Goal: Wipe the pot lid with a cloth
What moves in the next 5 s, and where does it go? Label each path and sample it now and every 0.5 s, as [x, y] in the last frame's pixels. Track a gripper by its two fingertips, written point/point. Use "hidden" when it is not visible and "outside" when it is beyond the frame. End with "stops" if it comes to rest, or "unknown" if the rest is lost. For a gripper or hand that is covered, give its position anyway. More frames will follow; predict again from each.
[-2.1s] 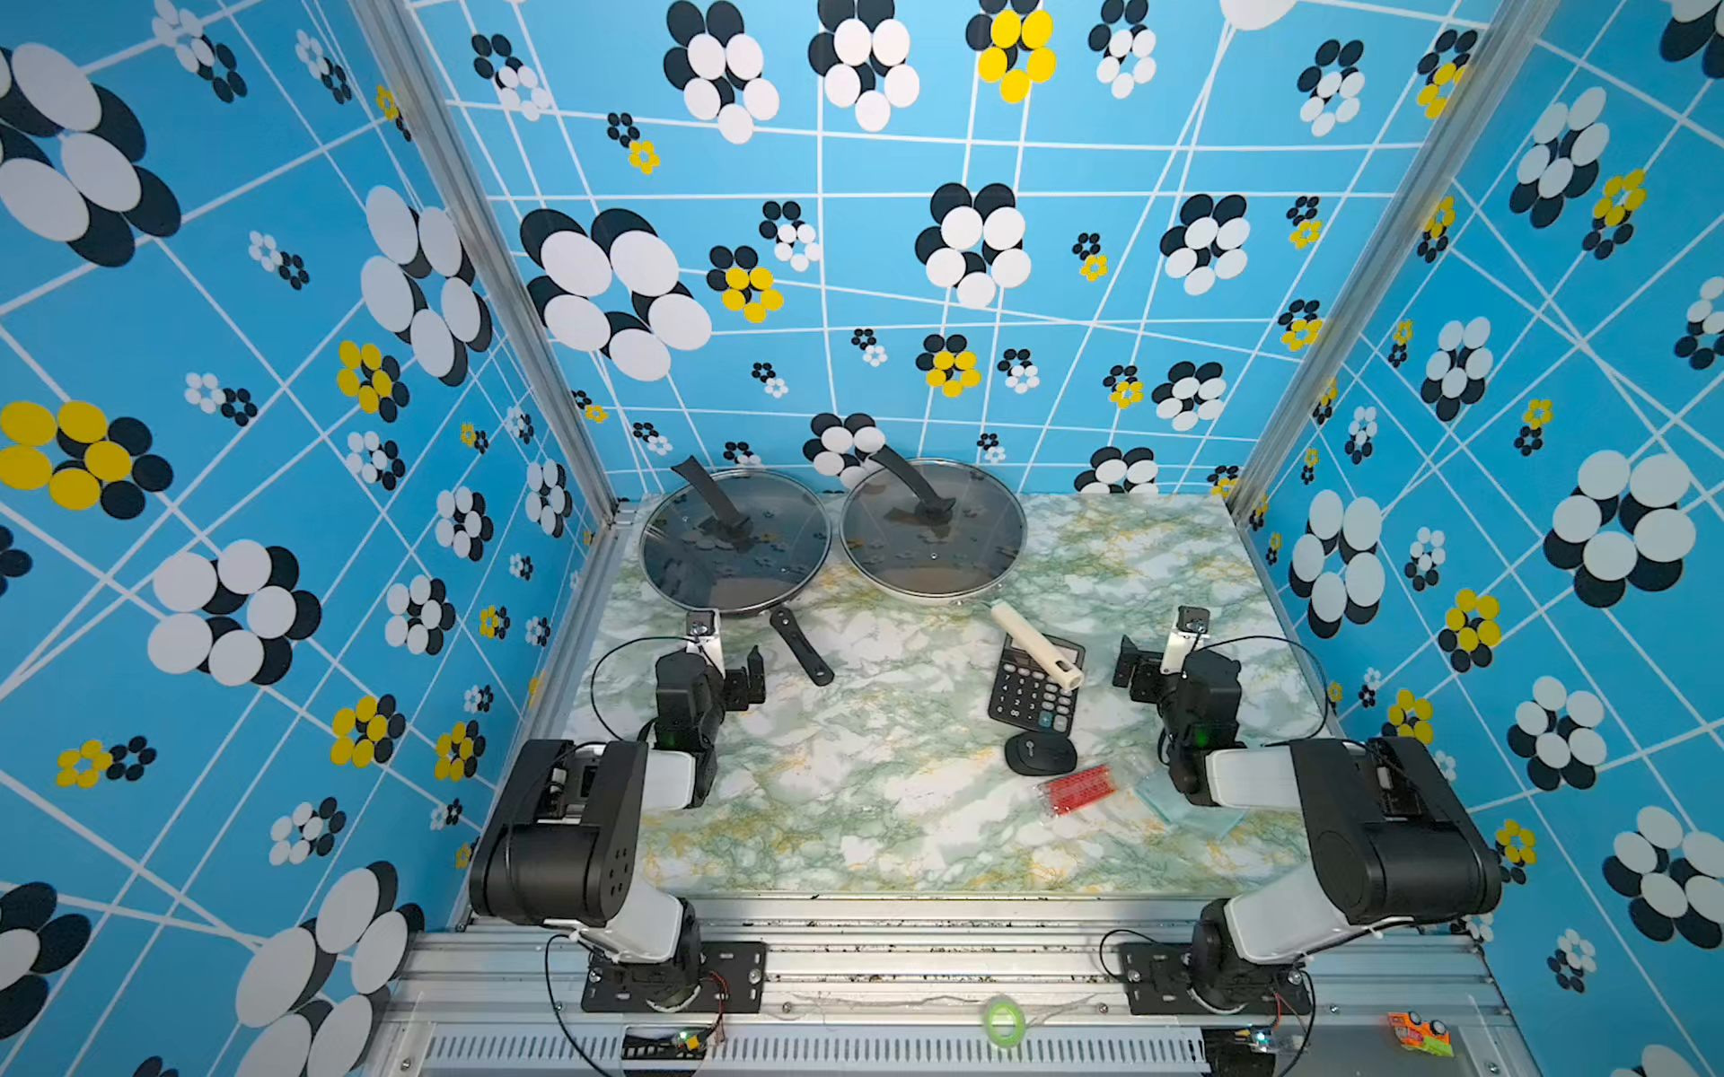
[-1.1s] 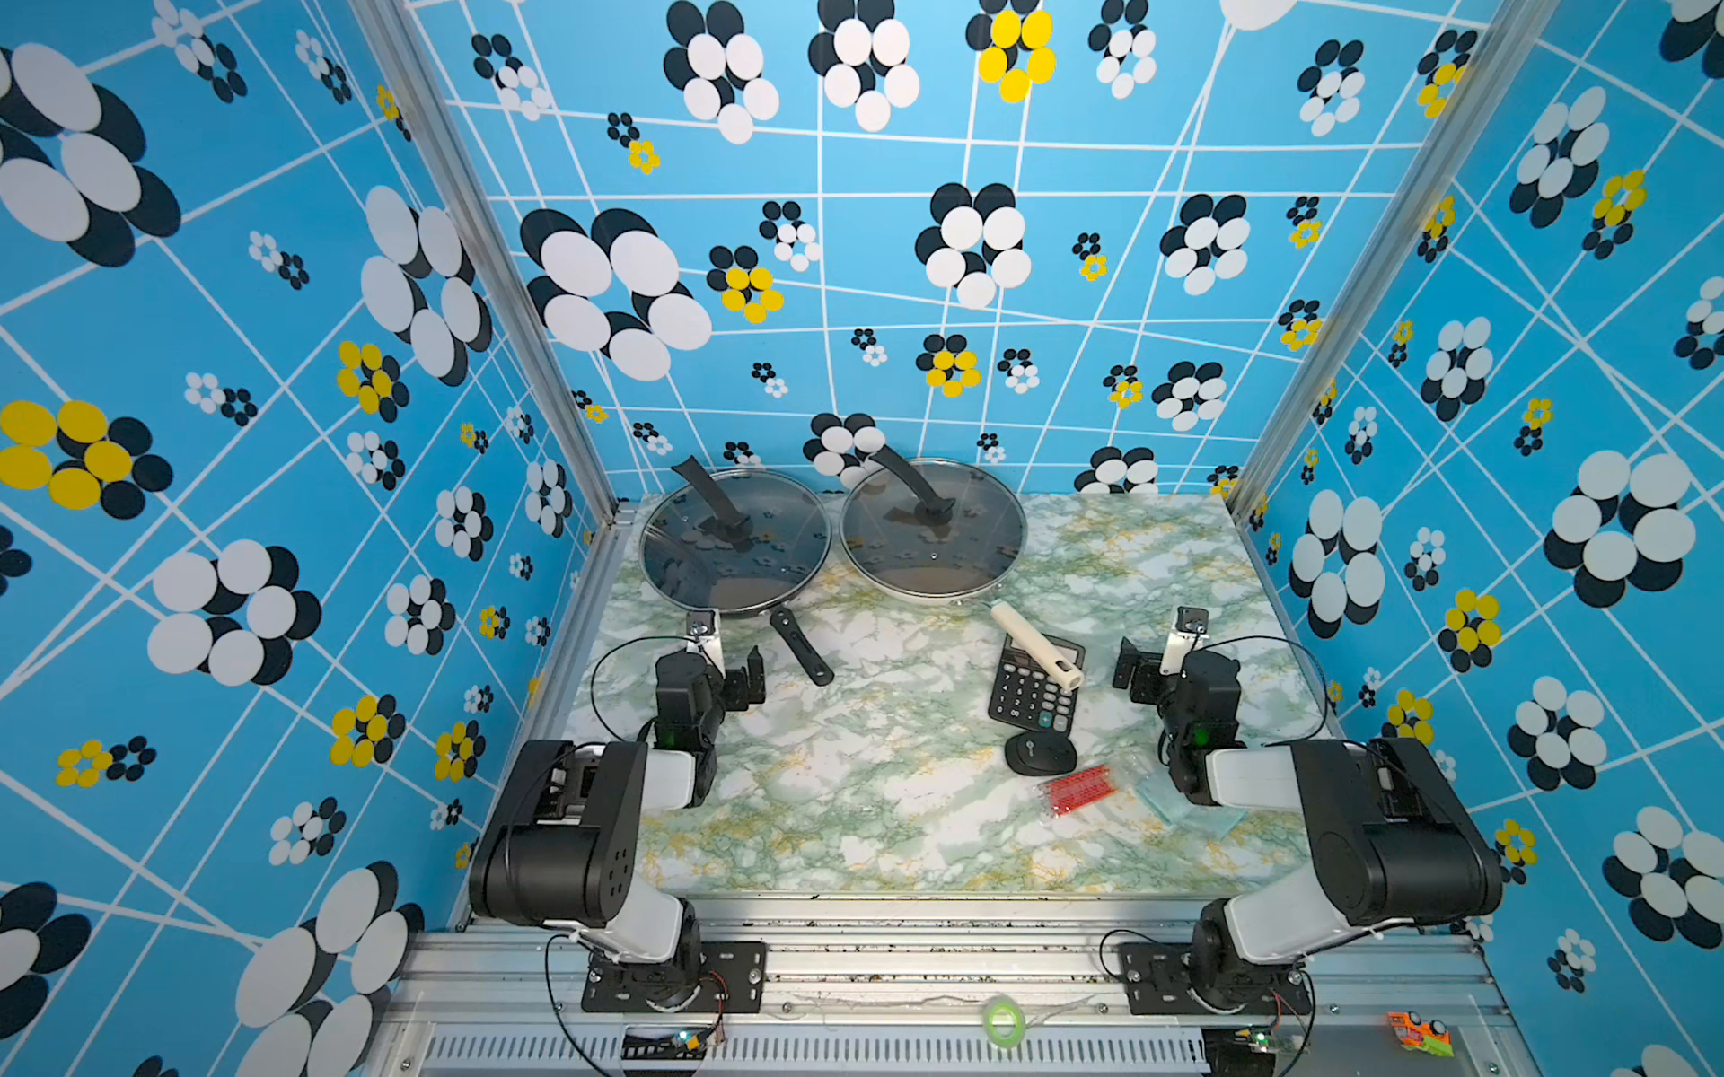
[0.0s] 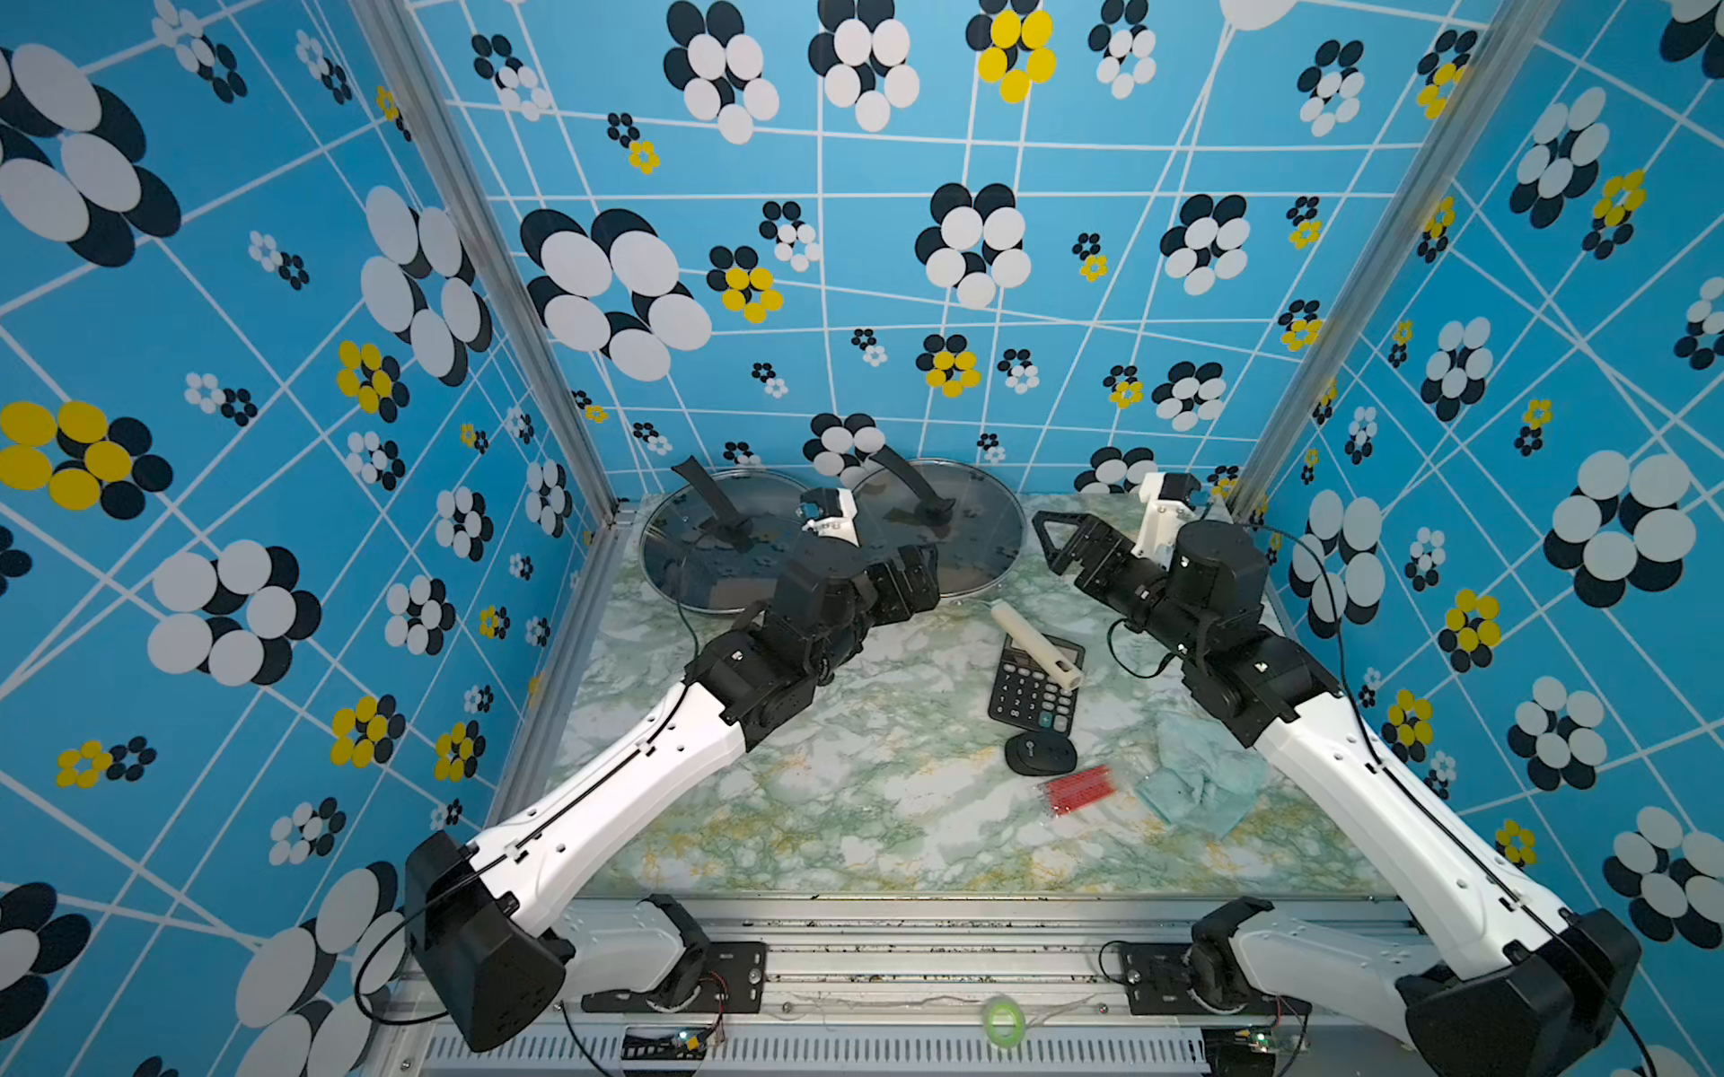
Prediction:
light green cloth: [1204, 773] [1204, 773] [1204, 773] [1204, 773] [1204, 773] [1204, 773] [1196, 770] hidden [1023, 591] [990, 553] [998, 512]
robot's left gripper: [866, 565]/[934, 548] [846, 553]/[915, 539] [825, 576]/[889, 567] [828, 585]/[892, 581] [855, 573]/[919, 578] [854, 584]/[919, 590] [840, 579]/[910, 585] [816, 586]/[888, 587] [707, 587]/[779, 558] [700, 537]/[757, 507] [699, 532]/[747, 506]
robot's right gripper: [1038, 518]/[1081, 547] [1003, 476]/[1057, 485] [931, 468]/[974, 456] [983, 519]/[1034, 514] [1175, 632]/[1246, 670] [1197, 748]/[1261, 797] [1175, 751]/[1179, 755] [1192, 588]/[1195, 591] [1010, 613]/[1013, 613] [976, 553]/[979, 553] [998, 512]/[1001, 513]

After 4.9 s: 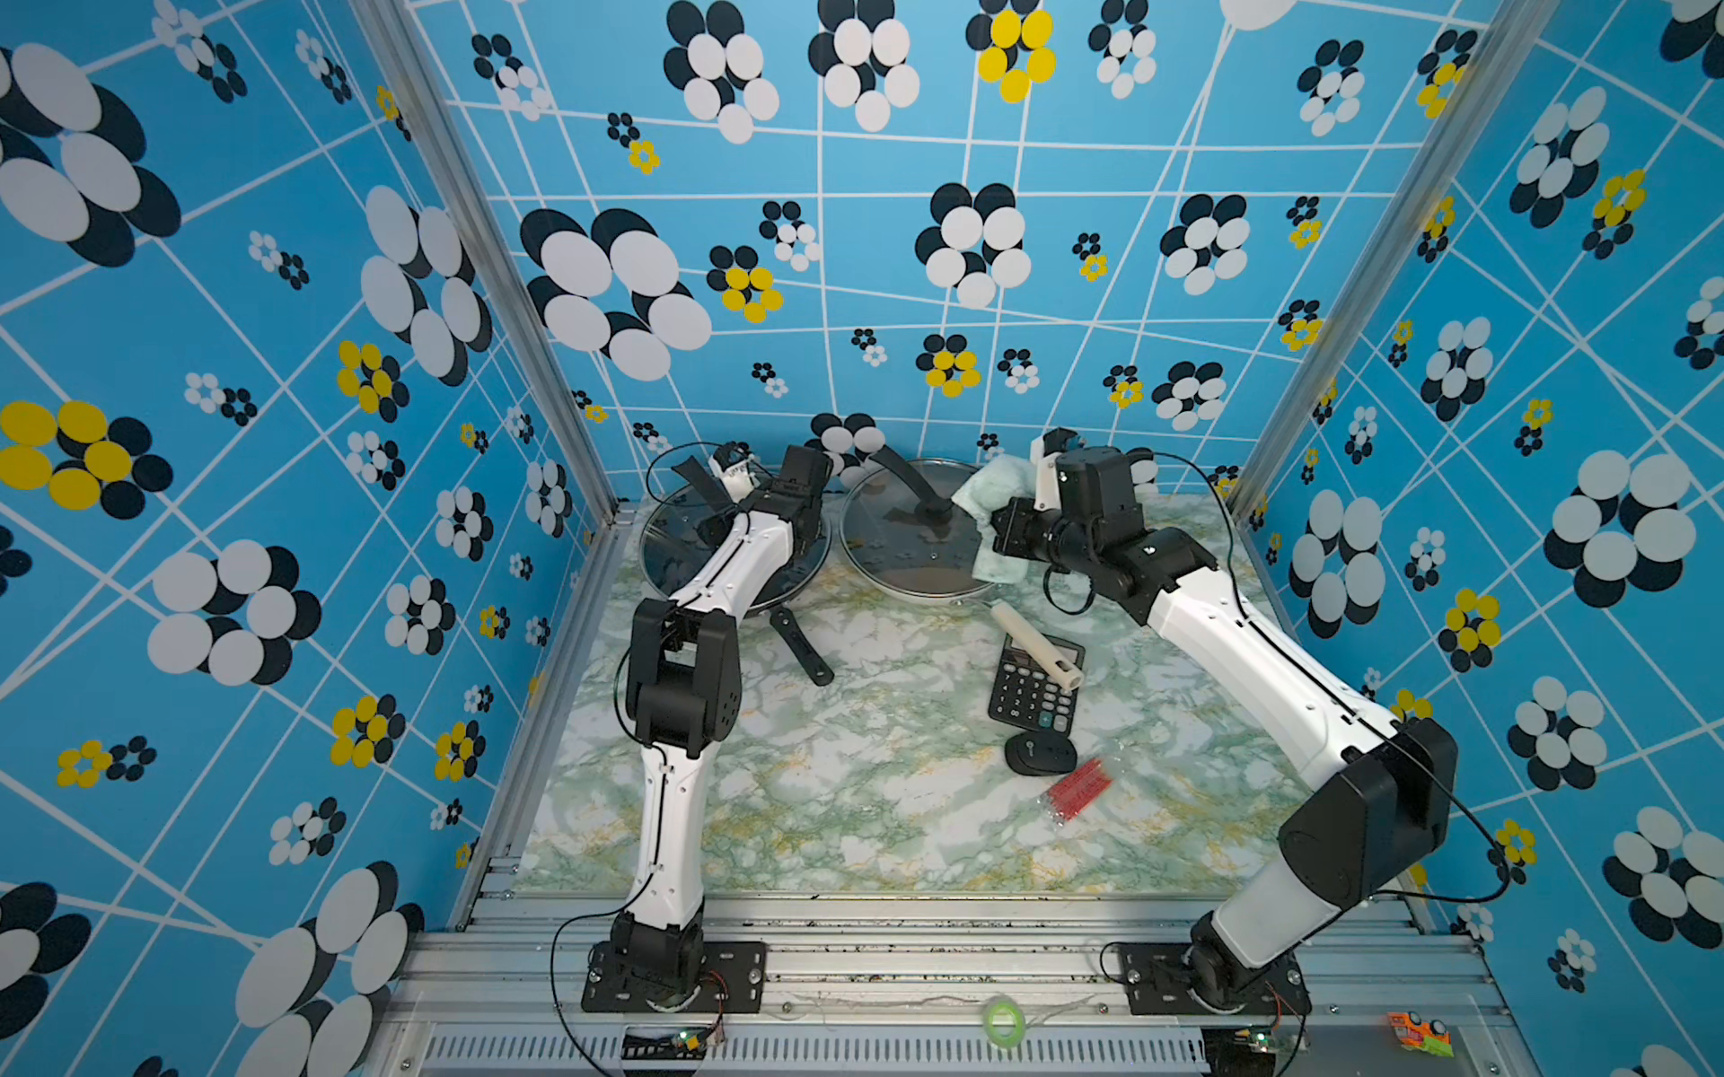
glass pot lid with black handle: [735, 536] [735, 536] [736, 537] [738, 538] [742, 514] [743, 485] [821, 492] [845, 474] [909, 474] [928, 464] [931, 448]
light green cloth: [994, 514] [1016, 510] [1023, 513] [1021, 510] [1017, 492] [1004, 454] [962, 458] [881, 486] [870, 483] [919, 402] [940, 402]
robot's left gripper: [700, 533]/[749, 506] [710, 527]/[753, 504] [709, 520]/[731, 506] [711, 515]/[727, 506] [720, 472]/[740, 465] [720, 481]/[733, 462] [813, 475]/[810, 453] [844, 473]/[838, 451] [912, 482]/[906, 461] [944, 458]/[937, 436] [935, 430]/[928, 408]
robot's right gripper: [993, 518]/[996, 519] [1014, 518]/[1016, 518] [1019, 512]/[1022, 513] [1019, 514]/[1022, 515] [1013, 496]/[1015, 497] [1006, 450]/[1008, 451] [943, 460]/[945, 461] [870, 494]/[872, 494] [860, 506]/[862, 505] [922, 371]/[924, 370] [956, 417]/[958, 417]

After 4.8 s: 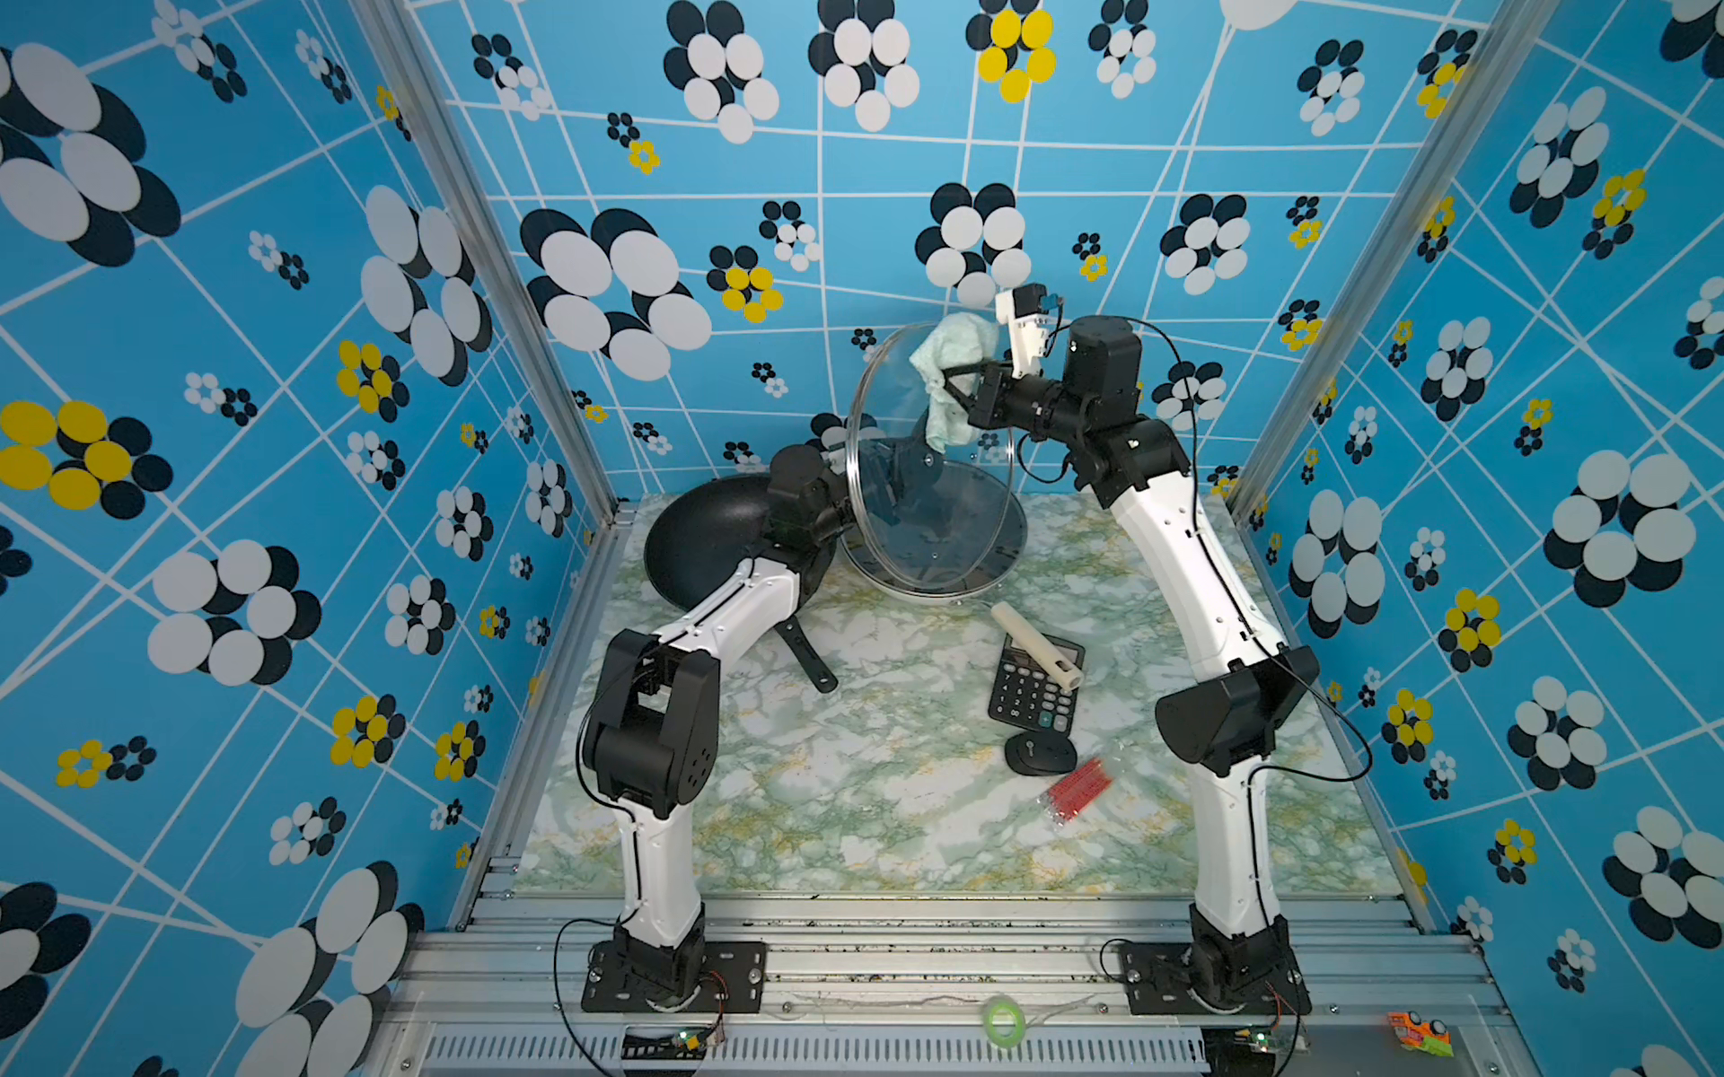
glass pot lid with black handle: [932, 455] [929, 438] [925, 434] [917, 446] [902, 423] [892, 445] [898, 456] [896, 428] [894, 418] [901, 426] [910, 418]
light green cloth: [951, 377] [924, 441] [920, 463] [948, 437] [930, 493] [920, 459] [919, 469] [926, 483] [926, 483] [916, 486] [925, 448]
robot's left gripper: [940, 456]/[934, 434] [928, 406]/[922, 385] [928, 415]/[924, 396] [916, 436]/[915, 417] [901, 391]/[899, 373] [898, 426]/[900, 408] [888, 463]/[892, 445] [899, 395]/[899, 376] [890, 401]/[887, 382] [889, 411]/[885, 392] [916, 403]/[910, 383]
robot's right gripper: [941, 379]/[943, 379] [949, 496]/[951, 496] [896, 438]/[899, 438] [945, 421]/[947, 422] [919, 507]/[921, 507] [901, 440]/[903, 439] [911, 473]/[913, 473] [898, 504]/[900, 503] [912, 479]/[914, 479] [916, 487]/[918, 487] [889, 447]/[891, 447]

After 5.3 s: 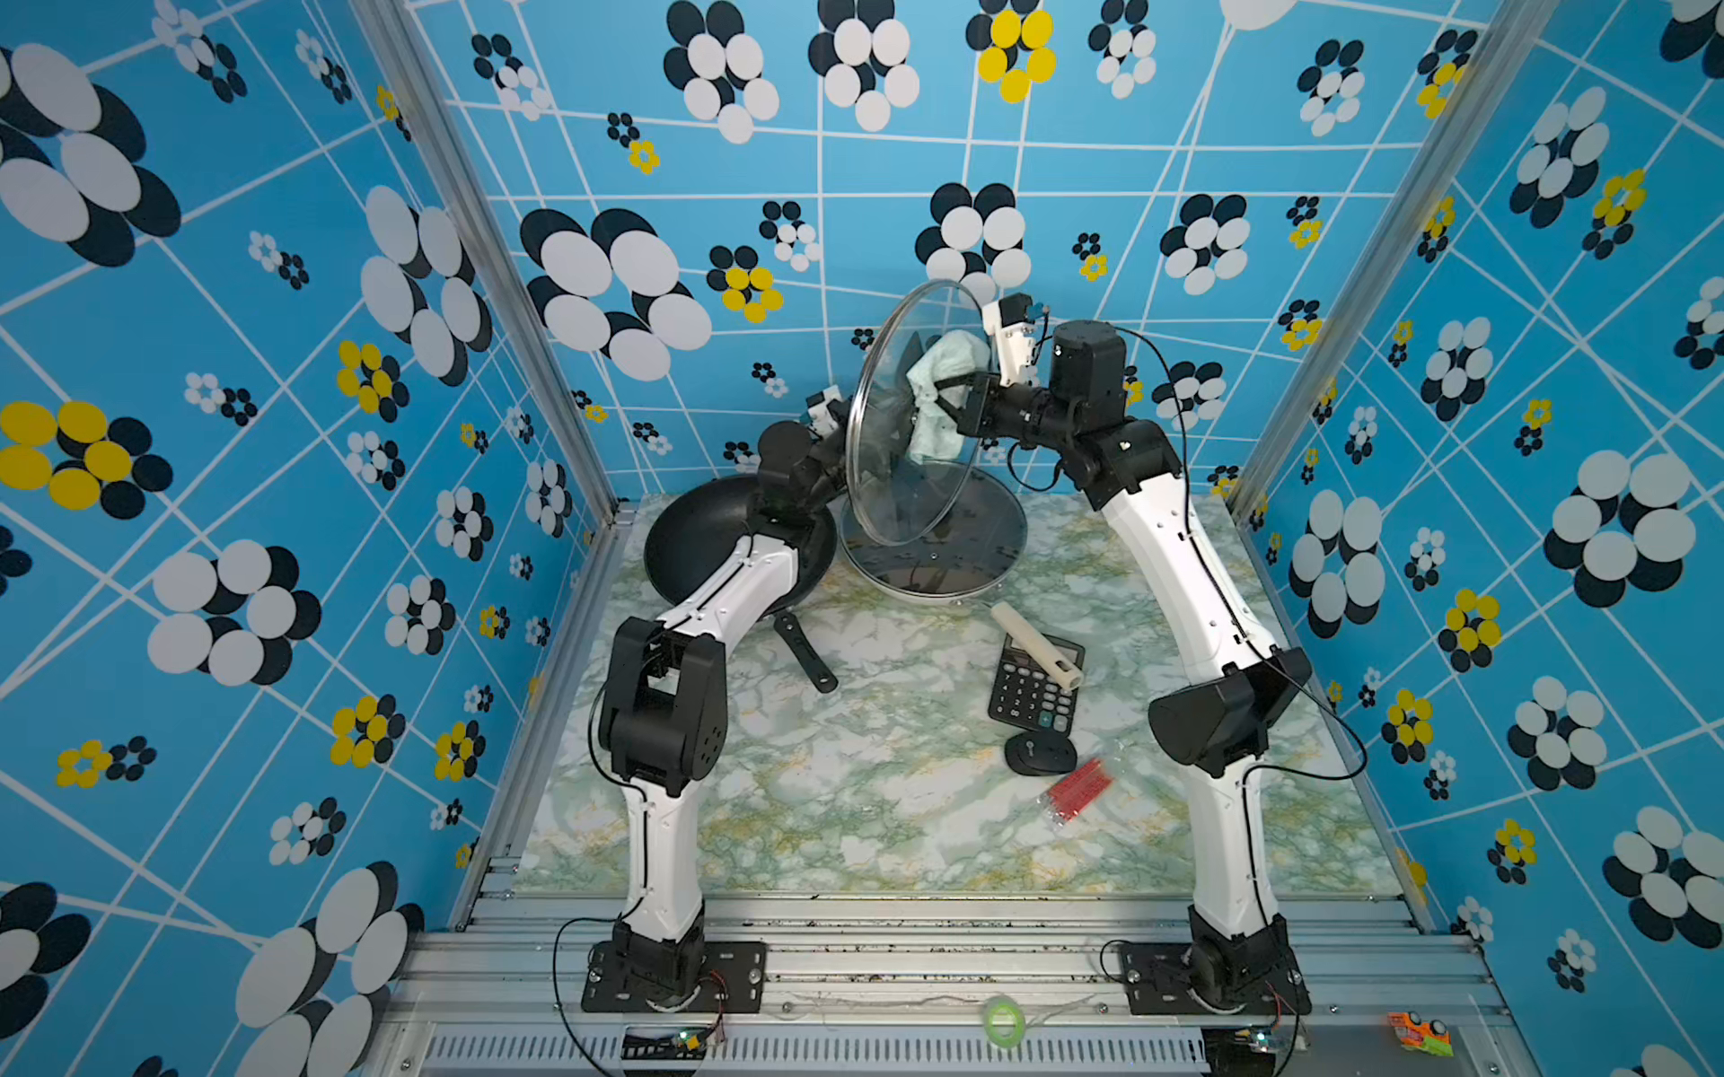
light green cloth: [943, 393] [916, 479] [930, 468] [914, 455] [931, 390] [976, 414] [902, 491] [922, 477] [957, 450] [891, 495] [919, 491]
robot's left gripper: [921, 402]/[913, 382] [919, 408]/[911, 388] [936, 415]/[929, 395] [920, 399]/[913, 379] [944, 412]/[939, 392] [933, 382]/[927, 361] [925, 373]/[918, 354] [942, 384]/[937, 363] [943, 378]/[937, 358] [934, 377]/[930, 358] [953, 396]/[949, 377]
robot's right gripper: [929, 392]/[931, 392] [903, 481]/[905, 481] [941, 448]/[943, 448] [878, 501]/[880, 501] [940, 361]/[942, 360] [968, 419]/[970, 420] [886, 506]/[889, 506] [916, 365]/[918, 364] [966, 410]/[969, 411] [873, 489]/[875, 488] [957, 362]/[960, 362]

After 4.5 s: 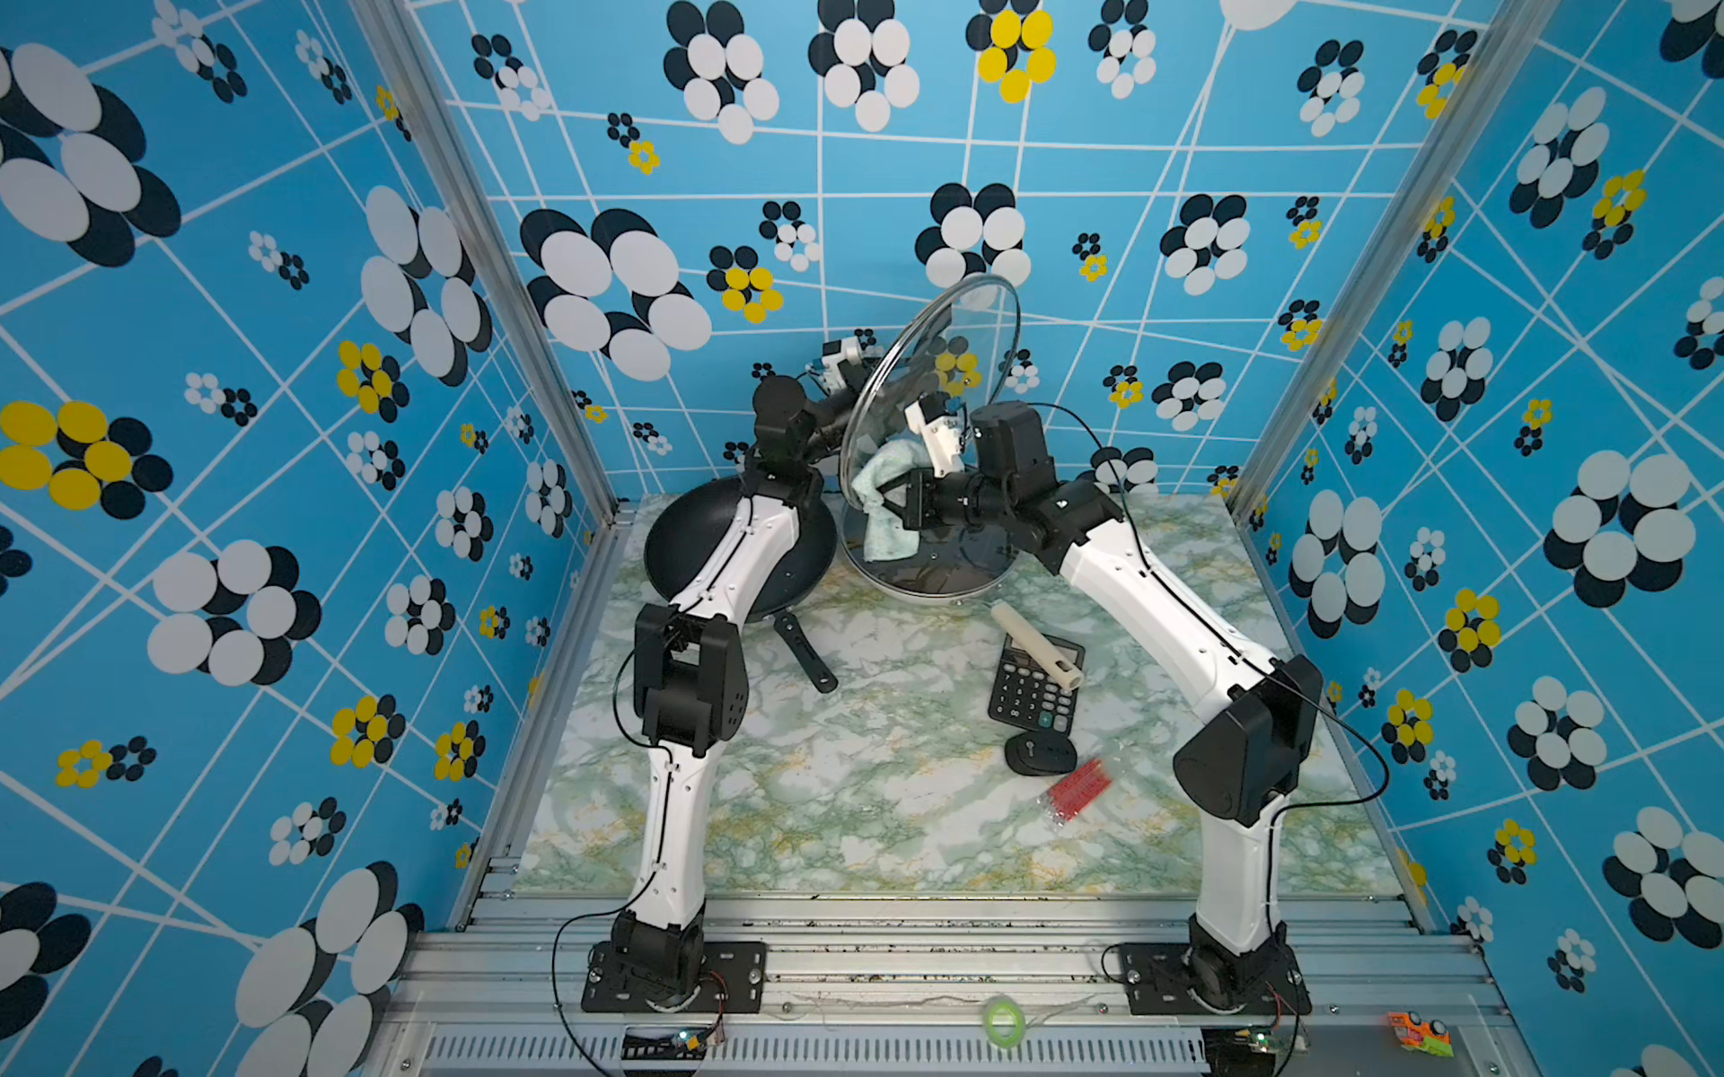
glass pot lid with black handle: [932, 401] [940, 402] [948, 403] [951, 408] [951, 414] [951, 420] [951, 454] [925, 491] [911, 493] [938, 530] [944, 541]
light green cloth: [889, 495] [917, 491] [945, 486] [971, 473] [995, 452] [1019, 432] [1082, 429] [988, 460] [972, 483] [1005, 442] [1007, 443]
robot's left gripper: [934, 376]/[930, 357] [951, 393]/[948, 373] [957, 404]/[954, 384] [943, 381]/[941, 362] [952, 396]/[949, 376] [955, 399]/[955, 380] [947, 410]/[965, 402] [920, 420]/[946, 419] [900, 439]/[925, 438] [958, 478]/[983, 487] [941, 481]/[967, 488]
robot's right gripper: [876, 494]/[878, 494] [948, 368]/[950, 368] [984, 405]/[987, 405] [884, 485]/[886, 484] [946, 376]/[949, 376] [1009, 425]/[1012, 425] [1116, 404]/[1120, 404] [963, 471]/[966, 471] [973, 497]/[975, 497] [985, 443]/[987, 443] [991, 479]/[993, 480]

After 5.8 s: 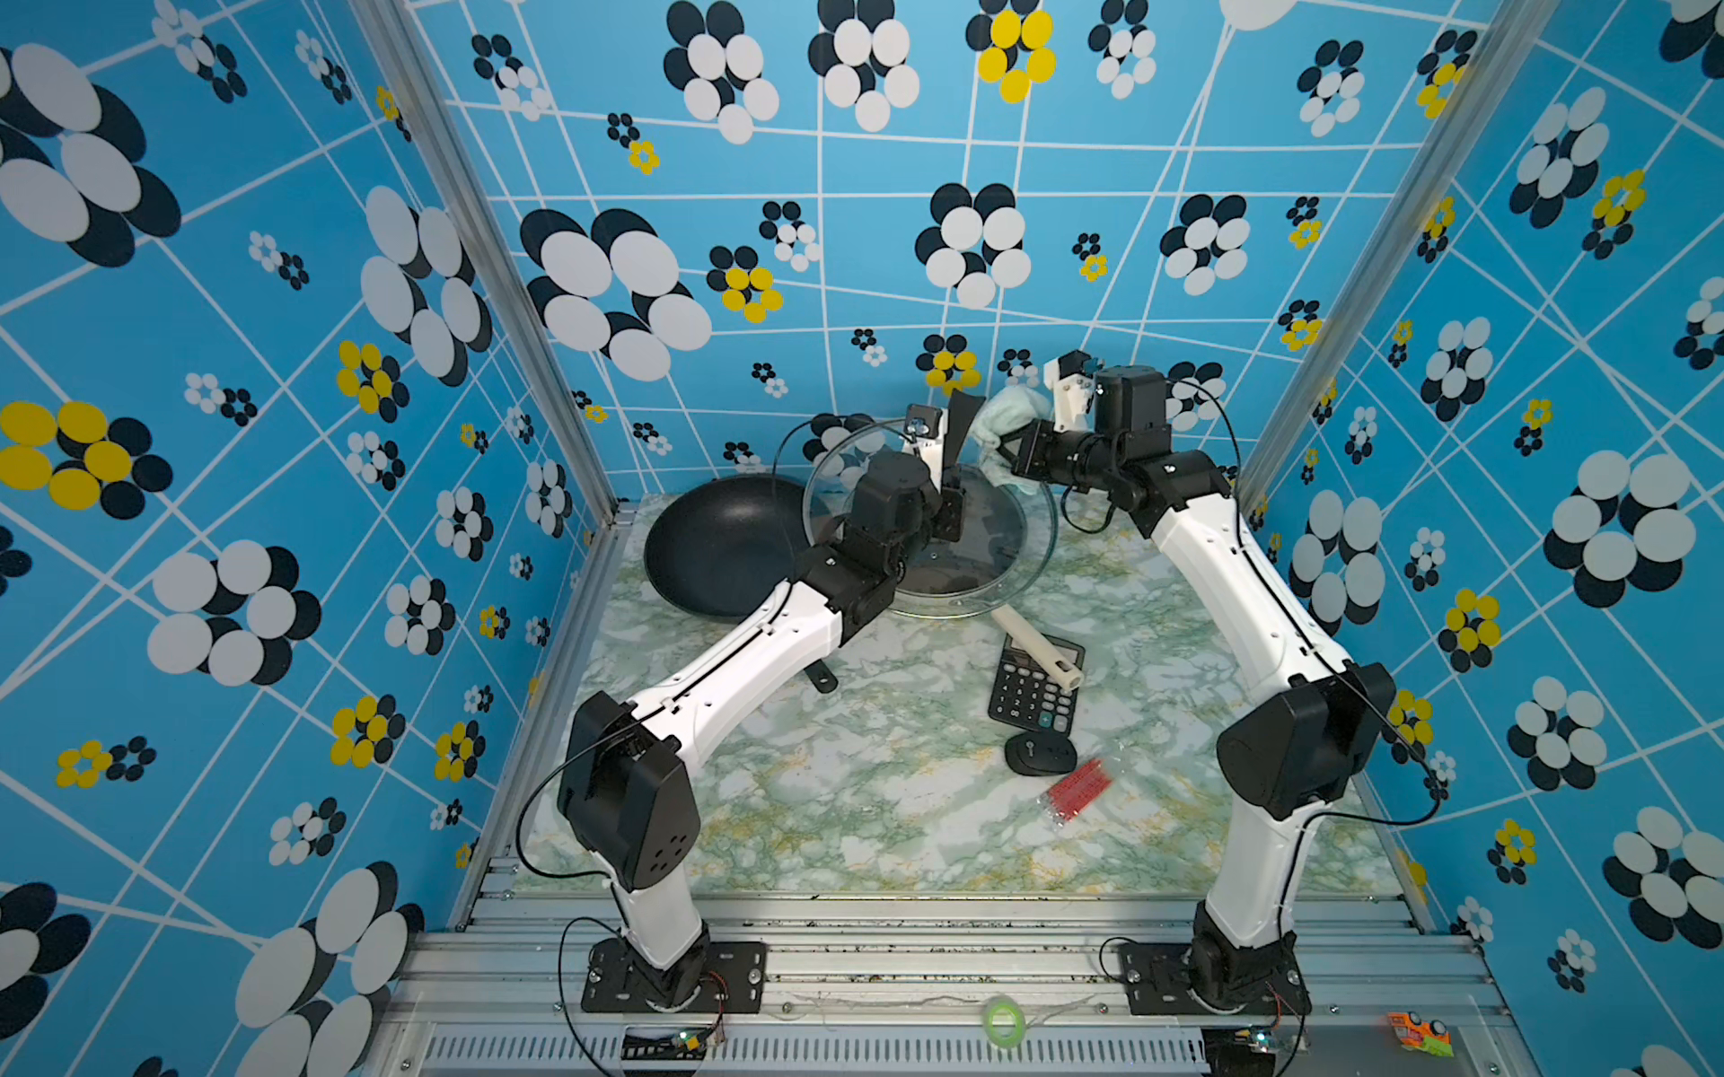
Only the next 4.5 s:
glass pot lid with black handle: [929, 517] [946, 532] [992, 577] [1004, 628] [995, 650] [981, 648] [963, 624] [951, 595] [942, 587] [929, 551]
light green cloth: [1005, 431] [1062, 478] [1157, 393] [1023, 437] [950, 485] [960, 497] [998, 488] [927, 490] [982, 502] [1048, 505]
robot's left gripper: [935, 461]/[960, 466] [953, 484]/[977, 491] [1052, 505]/[1064, 529] [1050, 609]/[1052, 636] [1039, 648]/[1034, 676] [1040, 636]/[1034, 663] [1004, 595]/[1004, 621] [992, 572]/[996, 597] [991, 563]/[996, 588] [949, 521]/[961, 542]
robot's right gripper: [998, 446]/[1000, 446] [1044, 485]/[1047, 486] [1170, 386]/[1173, 387] [1013, 443]/[1015, 443] [910, 544]/[911, 543] [917, 574]/[918, 573] [1018, 510]/[1020, 510] [925, 528]/[927, 528] [986, 532]/[989, 532] [1035, 531]/[1036, 532]

